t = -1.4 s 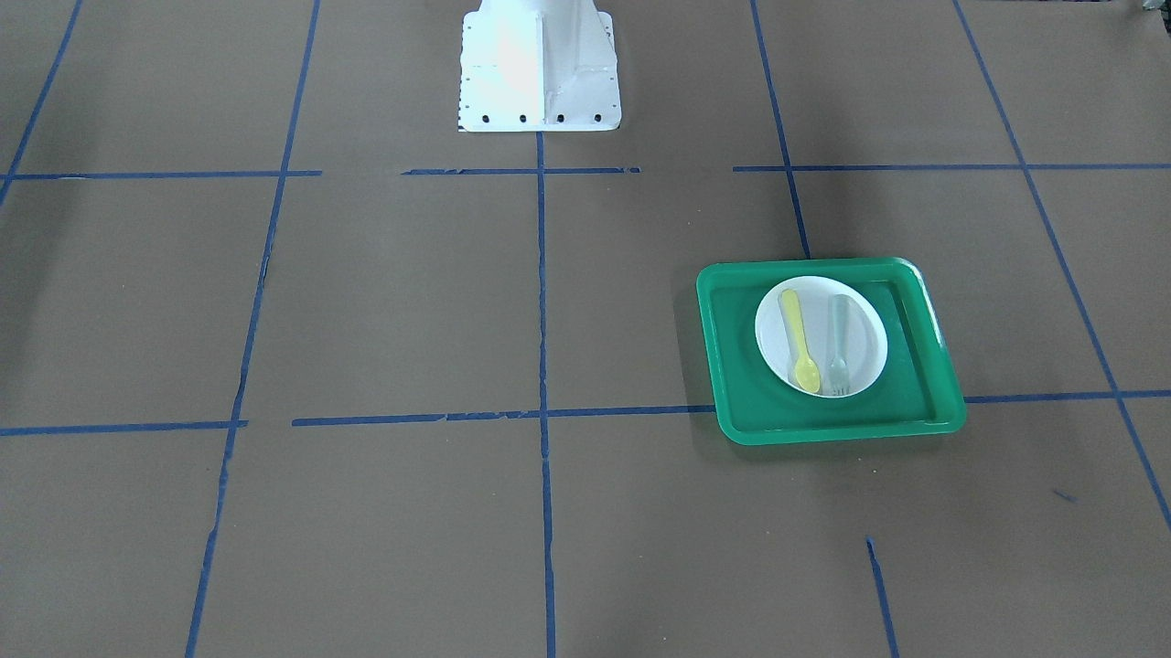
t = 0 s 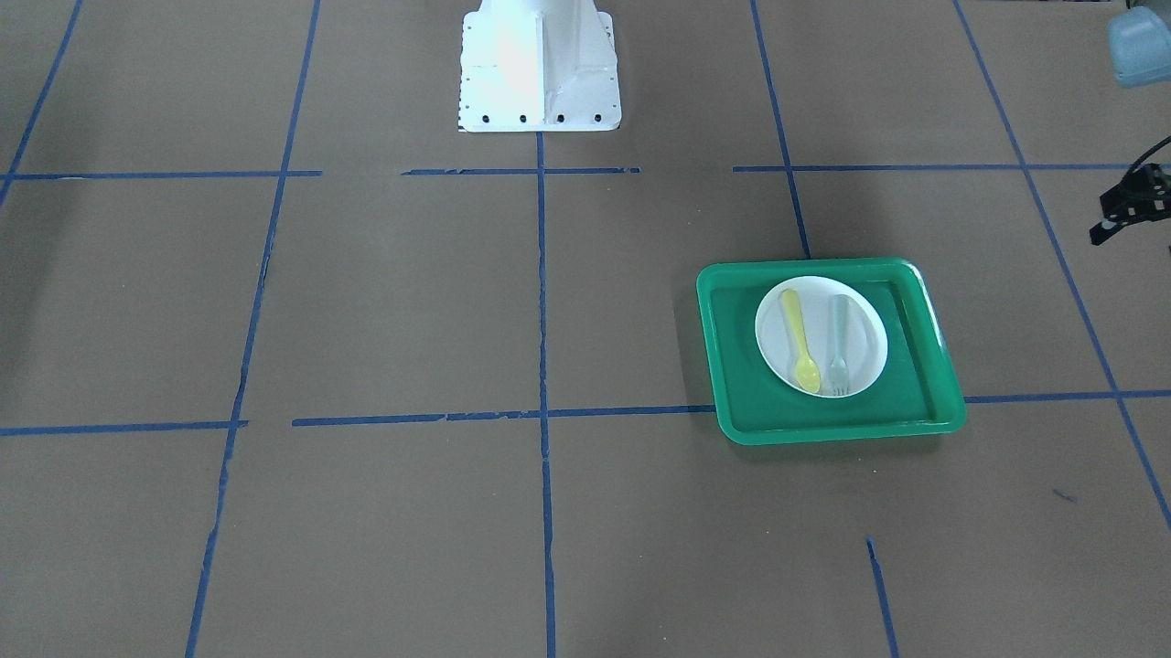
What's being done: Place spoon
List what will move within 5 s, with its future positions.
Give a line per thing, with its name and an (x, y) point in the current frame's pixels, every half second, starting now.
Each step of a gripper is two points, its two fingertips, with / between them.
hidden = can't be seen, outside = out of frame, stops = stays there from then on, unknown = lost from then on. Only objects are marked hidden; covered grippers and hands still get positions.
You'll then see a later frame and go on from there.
robot's left gripper: outside/(1103, 242) (973, 312)/(904, 302) (855, 337)/(792, 334) (827, 339)/(785, 338) (818, 340)/(786, 339) (809, 342)/(777, 342) (808, 344)/(778, 343) (806, 343)/(782, 343) (805, 343)/(785, 343) (797, 333)/(785, 333) (808, 335)/(795, 336)

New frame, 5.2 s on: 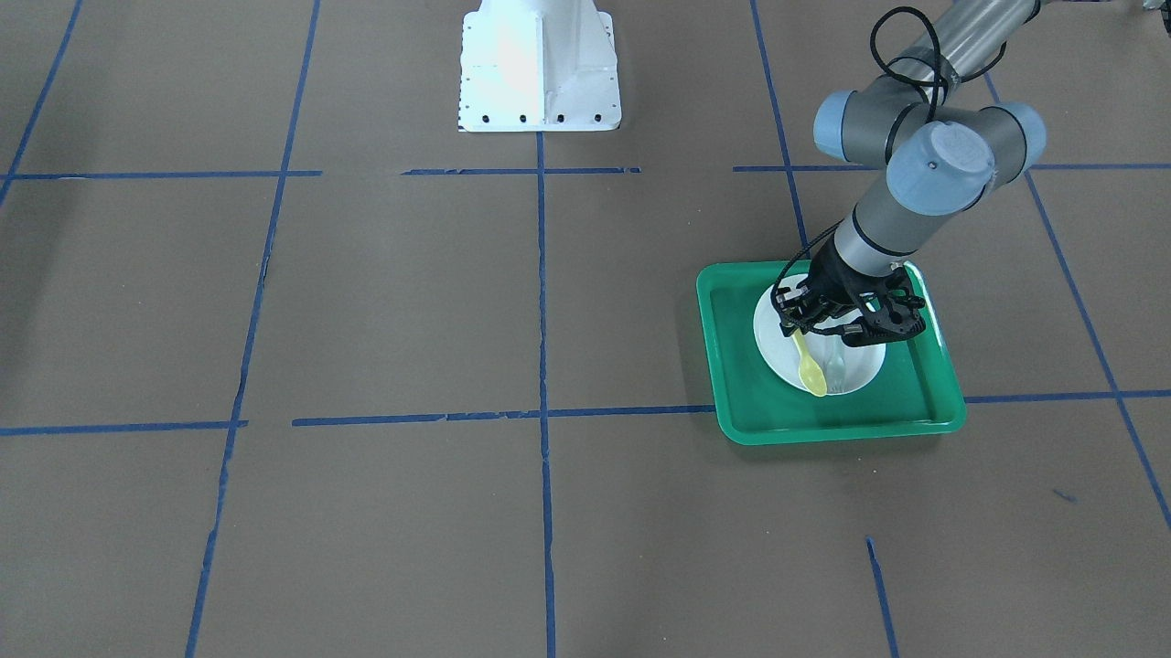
yellow plastic spoon: (805, 349) (778, 354) (752, 359) (742, 361) stops
robot's left gripper: (798, 340)/(785, 341) (766, 362)/(754, 364) (743, 358)/(730, 360) (741, 359)/(727, 360) (745, 356)/(720, 359) (768, 356)/(733, 360) (892, 338)/(823, 346) (1103, 309)/(1020, 306) outside outside outside

